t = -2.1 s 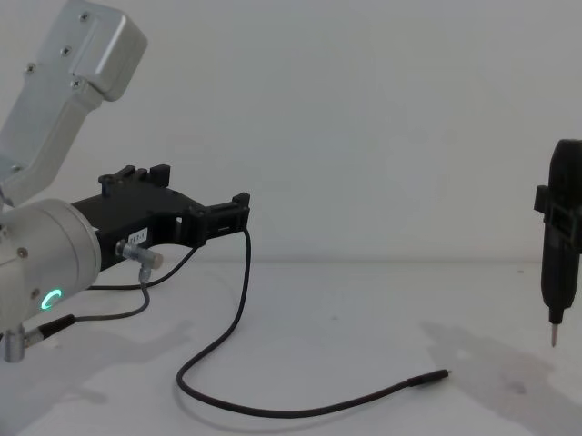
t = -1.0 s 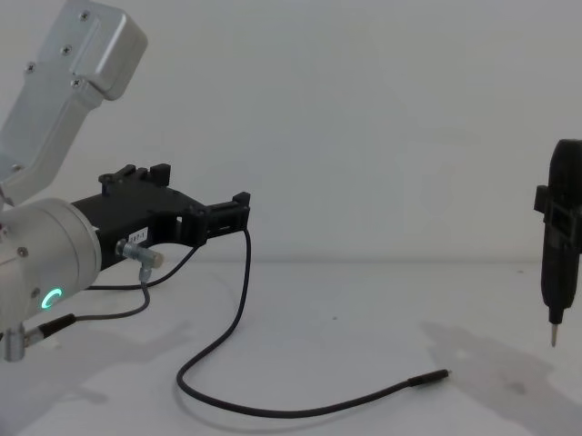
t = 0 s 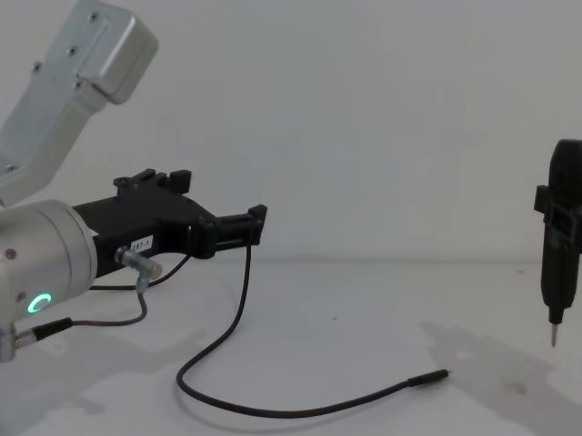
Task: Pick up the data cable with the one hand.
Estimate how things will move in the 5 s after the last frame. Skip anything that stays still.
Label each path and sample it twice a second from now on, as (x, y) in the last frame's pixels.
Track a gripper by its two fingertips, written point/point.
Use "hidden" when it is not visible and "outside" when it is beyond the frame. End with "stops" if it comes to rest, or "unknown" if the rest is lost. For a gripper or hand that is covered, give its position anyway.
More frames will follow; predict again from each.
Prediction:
black data cable: (231, 331) (231, 331) (231, 331) (231, 331) (231, 331) (231, 331) (231, 330) (230, 330) (222, 324) (216, 321) (214, 306)
black voltage tester pen: (562, 236) (562, 236) (562, 236) (562, 236) (562, 236) (562, 236) (562, 236) (562, 236) (562, 236) (562, 236) (560, 188)
left gripper: (185, 177)/(261, 213) (216, 198)/(281, 248) (246, 242)/(293, 309) (271, 281)/(312, 354) (286, 304)/(331, 379) (300, 328)/(349, 403) (311, 337)/(356, 405) (321, 345)/(362, 406) (330, 360)/(351, 389) (335, 368)/(341, 379) (333, 324)/(339, 336)
right gripper: (540, 199)/(564, 199) (540, 199)/(564, 199) (540, 199)/(564, 199) (540, 199)/(564, 199) (540, 199)/(564, 199) (540, 199)/(564, 199) (540, 199)/(564, 199) (540, 199)/(564, 199) (540, 199)/(564, 199) (540, 199)/(564, 199) (545, 141)/(568, 145)

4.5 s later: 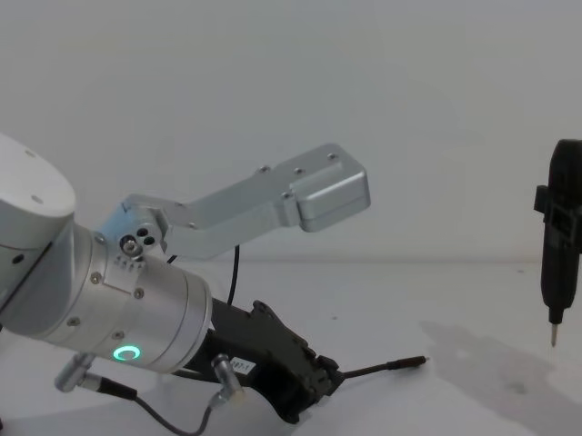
black data cable: (216, 321) (214, 306) (213, 291) (211, 278) (209, 274) stops
black voltage tester pen: (562, 236) (560, 188) (559, 140) (555, 101) (541, 97) (527, 94) (522, 93) (517, 92) (515, 92) (523, 95) (525, 95)
left gripper: (335, 368)/(341, 379) (333, 324)/(339, 336) (331, 281)/(336, 294) (329, 245)/(334, 258) (326, 236)/(331, 250) (324, 228)/(328, 243) stops
right gripper: (540, 199)/(564, 199) (545, 141)/(568, 145) (550, 83)/(572, 92) (552, 37)/(573, 49) (542, 35)/(562, 49) (532, 34)/(552, 48) (526, 33)/(547, 48) (521, 33)/(542, 47) (518, 33)/(539, 48) (525, 35)/(545, 50) (527, 35)/(547, 50)

